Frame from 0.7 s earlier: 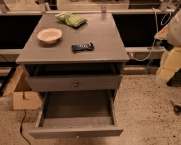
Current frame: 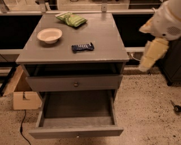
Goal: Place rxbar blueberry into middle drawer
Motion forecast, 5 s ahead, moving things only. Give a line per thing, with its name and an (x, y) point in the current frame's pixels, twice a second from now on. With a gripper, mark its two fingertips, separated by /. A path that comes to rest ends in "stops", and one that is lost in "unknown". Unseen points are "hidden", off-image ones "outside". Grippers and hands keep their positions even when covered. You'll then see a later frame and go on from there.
dark blue rxbar blueberry bar: (83, 48) (83, 48) (83, 48) (83, 48) (83, 48) (83, 48) (83, 48) (84, 47) (86, 45) (89, 50) (92, 72)
robot gripper: (143, 70)/(141, 65) (129, 63)/(127, 59) (114, 57)/(113, 52) (103, 52)/(102, 48) (96, 53)/(96, 47) (90, 53)/(90, 46) (87, 52)/(87, 46) (87, 50)/(87, 45) (90, 46)/(89, 42) (94, 43)/(93, 40) (99, 43)/(97, 40)

